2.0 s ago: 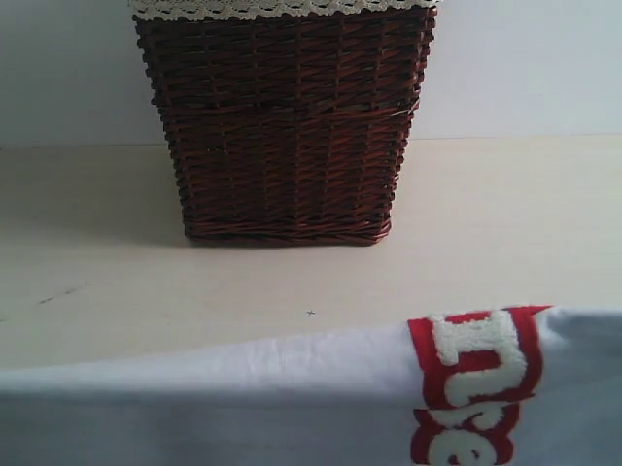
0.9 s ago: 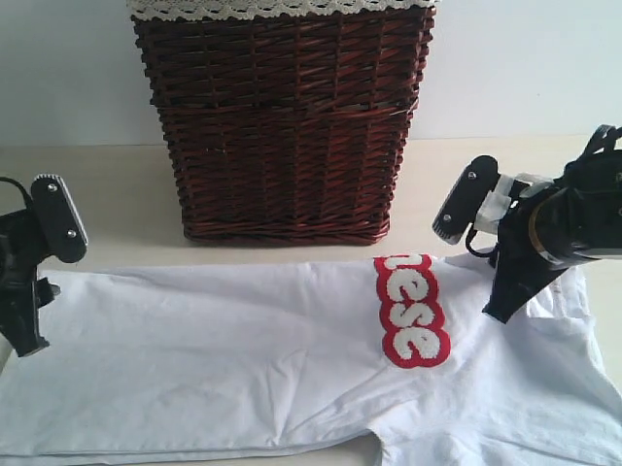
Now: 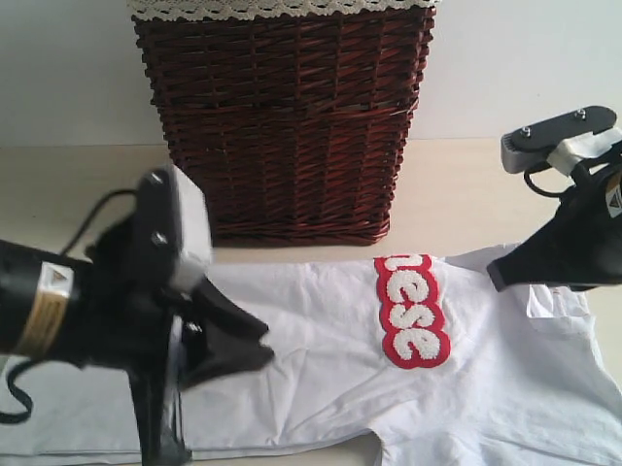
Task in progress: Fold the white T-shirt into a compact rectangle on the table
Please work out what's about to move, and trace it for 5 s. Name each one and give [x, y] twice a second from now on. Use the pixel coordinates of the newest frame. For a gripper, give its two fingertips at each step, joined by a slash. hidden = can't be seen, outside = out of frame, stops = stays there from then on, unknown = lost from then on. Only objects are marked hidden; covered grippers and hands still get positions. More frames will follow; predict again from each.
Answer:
white T-shirt with red lettering: [317, 360] [317, 360] [317, 360] [317, 360] [315, 359] [304, 352] [294, 349] stops
robot's left gripper: [261, 329]/[267, 353] outside outside outside outside [459, 285]/[463, 291] [385, 247]/[419, 275] [333, 238]/[365, 268] [340, 248]/[372, 280] [404, 304]/[431, 346] [415, 297]/[449, 324]
robot's right gripper: [546, 276]/[549, 275] [549, 324]/[549, 324] [548, 324]/[549, 324] [548, 324]/[548, 324] [569, 306]/[570, 306] [585, 305]/[585, 305] [565, 348]/[565, 348] [490, 363]/[491, 363] [430, 268]/[430, 268] [511, 272]/[511, 272] [564, 329]/[564, 329]

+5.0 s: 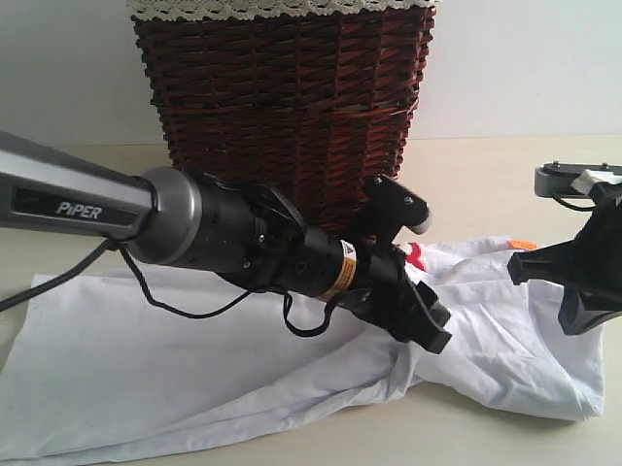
white T-shirt with red lettering: [290, 348] [290, 348] [290, 348] [290, 348] [285, 348] [259, 349] [270, 333] [293, 310] [281, 315] [237, 339] [231, 342]
robot's left gripper: [415, 297]/[449, 324] [371, 278]/[407, 295] [333, 232]/[362, 241] [263, 227]/[290, 235] [267, 229]/[293, 237] [219, 190]/[240, 192] [206, 282]/[228, 294] [212, 291]/[234, 303] [200, 237]/[221, 252] [163, 218]/[183, 232] [141, 266]/[168, 272]
robot's right gripper: [564, 329]/[564, 329] [619, 332]/outside [604, 314]/[604, 314] [537, 339]/[613, 378] [493, 327]/[555, 353] [472, 342]/[478, 344] [542, 227]/[551, 227] [449, 154]/[457, 154] [384, 177]/[393, 174] [191, 233]/[272, 199] [317, 216]/[394, 184]

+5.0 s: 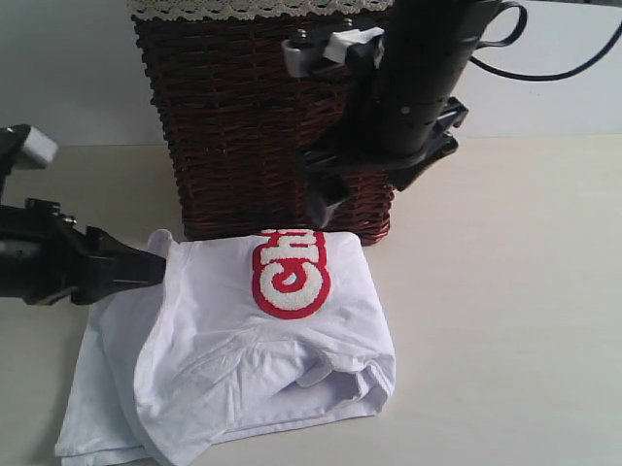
white T-shirt with red lettering: [231, 342] [231, 342] [231, 342] [215, 340] [208, 338] [235, 341] [262, 344] [290, 347] [313, 351] stops
robot's left gripper: [141, 266]/[168, 272] [172, 292]/[209, 301] [135, 322]/[169, 329] [135, 298]/[137, 298] [64, 310]/[119, 311] [142, 264]/[143, 264] [163, 326]/[176, 326] [186, 354]/[207, 354] [194, 262]/[195, 262] [62, 214]/[63, 214] outside
robot's right gripper: [317, 216]/[394, 184] [340, 233]/[416, 199] [337, 227]/[412, 194] [331, 231]/[407, 200] [331, 234]/[407, 203] [288, 270]/[323, 259] [335, 333]/[335, 332] [411, 355]/[411, 355] [431, 253]/[432, 253] [537, 250]/[537, 250] [604, 230]/[604, 230]

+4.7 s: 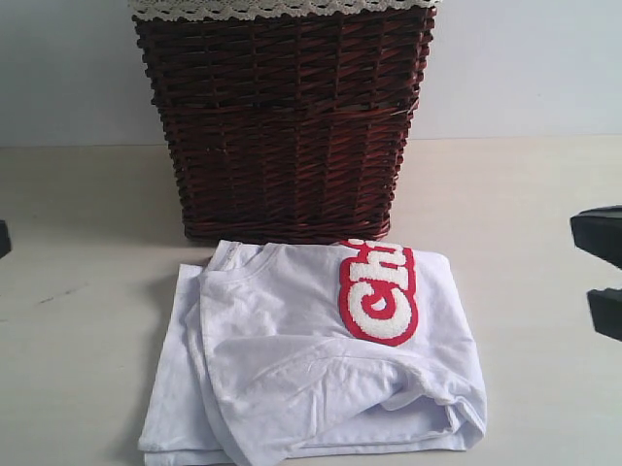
robot's left gripper: [2, 233]/[3, 233] outside outside outside outside outside outside outside outside stops
robot's right gripper: [576, 231]/[576, 231] [605, 230]/[605, 230] stops

